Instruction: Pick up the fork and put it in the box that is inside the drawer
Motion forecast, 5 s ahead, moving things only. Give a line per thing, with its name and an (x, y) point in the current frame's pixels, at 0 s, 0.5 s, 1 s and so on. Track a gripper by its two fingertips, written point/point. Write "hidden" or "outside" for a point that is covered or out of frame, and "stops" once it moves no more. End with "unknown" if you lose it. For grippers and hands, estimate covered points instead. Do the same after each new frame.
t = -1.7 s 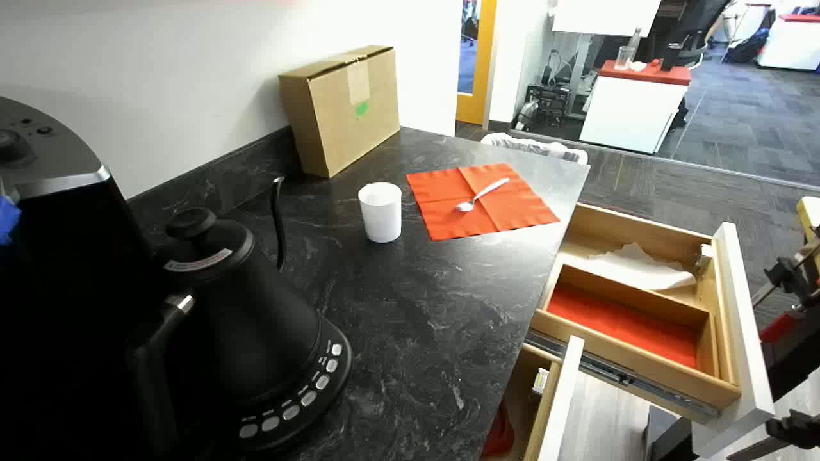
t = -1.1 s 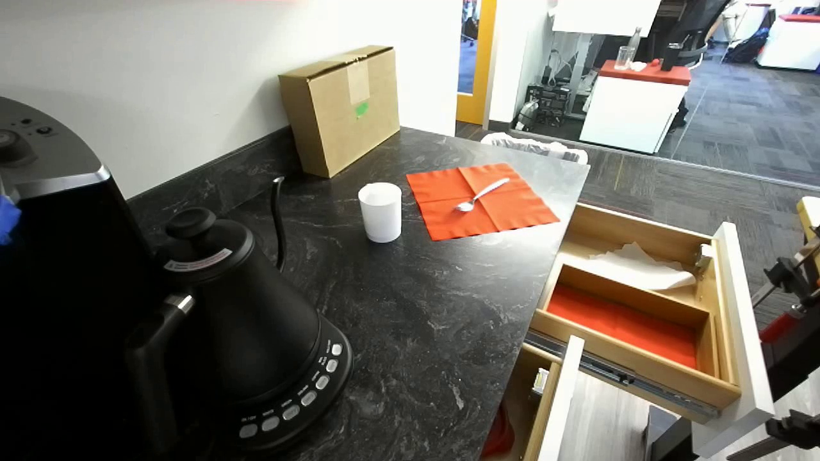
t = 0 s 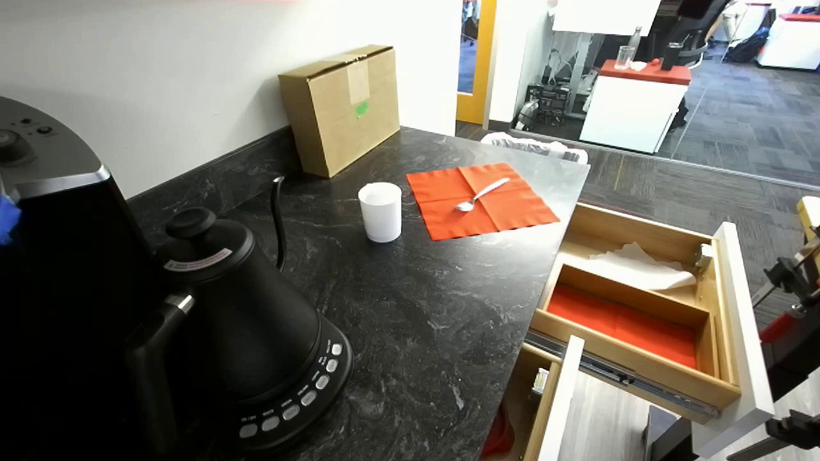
gripper: outside/(688, 11) (617, 23)/(569, 37) (589, 64)/(528, 70) (595, 89)/(530, 91) (601, 111)/(535, 112) (594, 128)/(531, 128) (560, 169)/(512, 160) (530, 168)/(494, 155) (516, 176)/(483, 162) (516, 183)/(484, 168) (526, 183)/(494, 169)

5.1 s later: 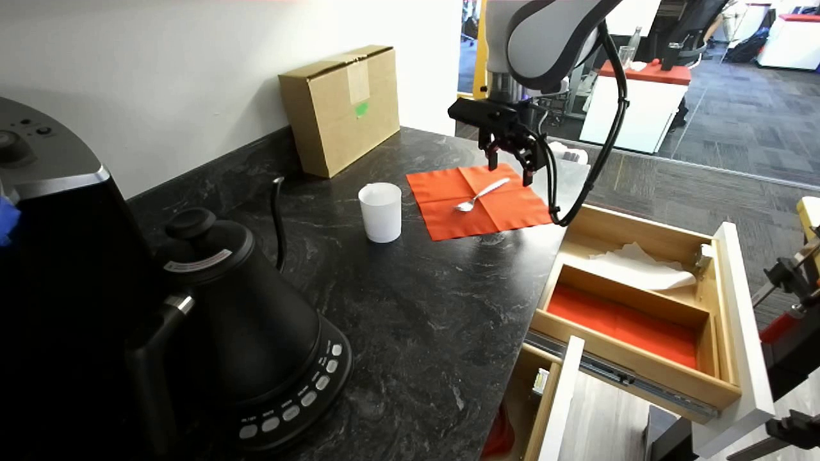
gripper: (526, 184)/(494, 170) (515, 185)/(484, 170) (511, 195)/(478, 180) (507, 196)/(474, 181) (505, 195)/(472, 179) (496, 193)/(475, 183) (501, 194)/(476, 183) (509, 195)/(476, 181) (506, 189)/(475, 175) (498, 189)/(481, 182) (492, 187)/(487, 185)

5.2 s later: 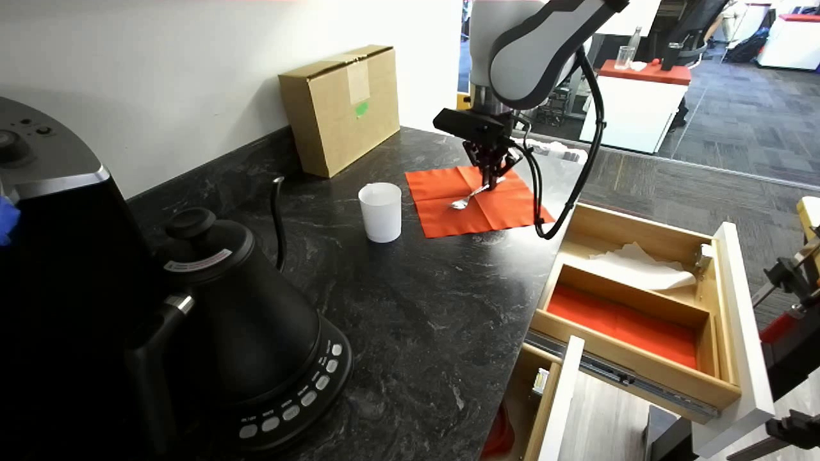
silver fork: (475, 193) (481, 173) (518, 181) (572, 242) (615, 297) (538, 214) (488, 202) (470, 199) (470, 201) (495, 193) (520, 186)
gripper: (492, 187)/(487, 185) (491, 162)/(487, 160) (541, 176)/(537, 174) (606, 238)/(600, 235) (660, 297)/(654, 292) (567, 208)/(567, 205) (516, 205)/(516, 203) (496, 200)/(496, 198) (497, 203)/(497, 201) (523, 191)/(523, 189) (552, 187)/(551, 185)

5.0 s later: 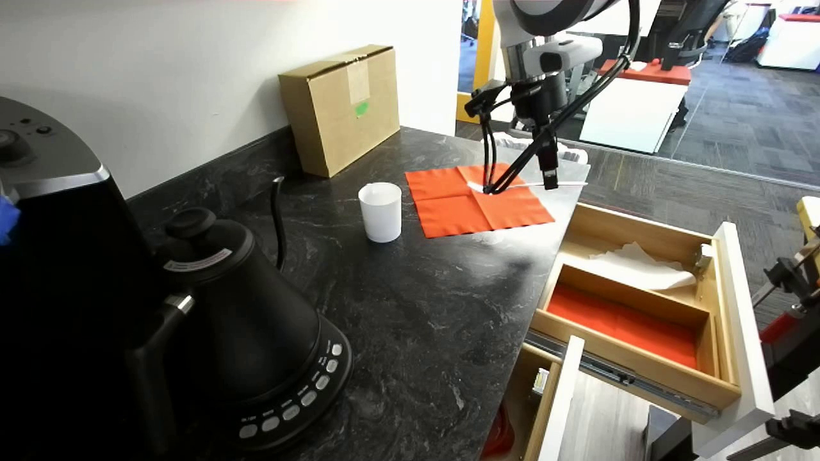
silver fork: (520, 186) (523, 188) (542, 199) (583, 220) (602, 229) (635, 246) (660, 262) (674, 274) (673, 336) (665, 339) (665, 339)
gripper: (552, 187)/(551, 185) (552, 188)/(552, 185) (568, 201)/(568, 198) (613, 226)/(613, 222) (631, 235)/(631, 231) (668, 252)/(667, 248) (695, 270)/(694, 265) (707, 278)/(706, 274) (712, 283)/(707, 271) (715, 277)/(707, 252) (741, 251)/(735, 228)

